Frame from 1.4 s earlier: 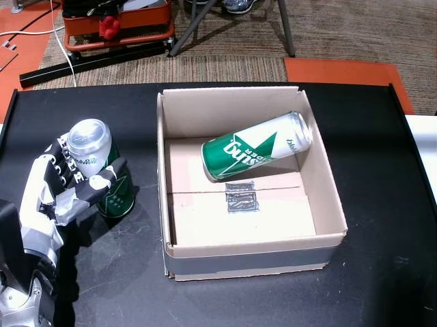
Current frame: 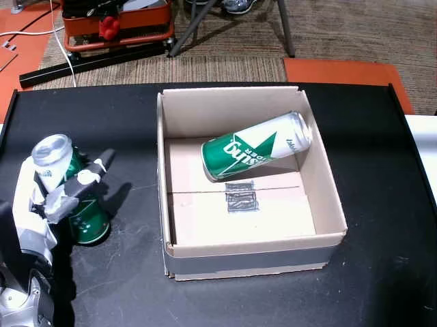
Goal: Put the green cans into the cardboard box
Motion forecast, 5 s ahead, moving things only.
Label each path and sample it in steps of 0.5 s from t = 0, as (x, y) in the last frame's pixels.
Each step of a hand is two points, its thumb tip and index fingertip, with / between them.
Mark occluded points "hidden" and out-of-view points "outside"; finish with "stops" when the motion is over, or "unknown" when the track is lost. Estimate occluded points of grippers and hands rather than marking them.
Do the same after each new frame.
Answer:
green and white can: (71, 190) (65, 188) (65, 186) (74, 149) (85, 102) (95, 56) (177, 49) (237, 89) (250, 104) (250, 113) (244, 133)
left robot hand: (111, 152)/(71, 147) (91, 145)/(68, 144) (89, 143)/(71, 142) (105, 113)/(89, 106) (123, 74)/(110, 62) (142, 36)/(131, 18) (216, 66)/(210, 8) (257, 128)/(289, 76) (265, 147)/(308, 101) (267, 155)/(307, 111) (267, 174)/(297, 123)

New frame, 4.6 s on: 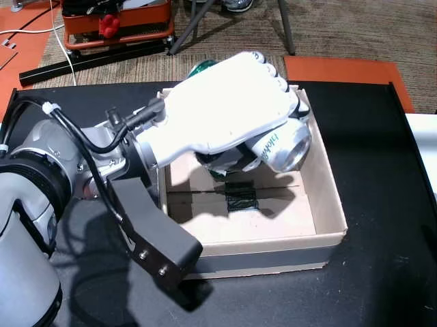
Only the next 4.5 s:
green and white can: (250, 115) (243, 137) (236, 159) (236, 177) (239, 192) (241, 193) (241, 184) (241, 183) (252, 185) (249, 185)
green and white can: (256, 146) (256, 146) (256, 146) (256, 140) (257, 129) (253, 130) (247, 137) (246, 138) (256, 140) (254, 141)
left robot hand: (268, 157)/(307, 112) (267, 178)/(294, 125) (265, 200)/(282, 138) (256, 216)/(278, 148) (241, 230)/(281, 156) (238, 226)/(283, 148) (242, 212)/(283, 131) (250, 154)/(296, 55) (147, 118)/(161, 11) outside

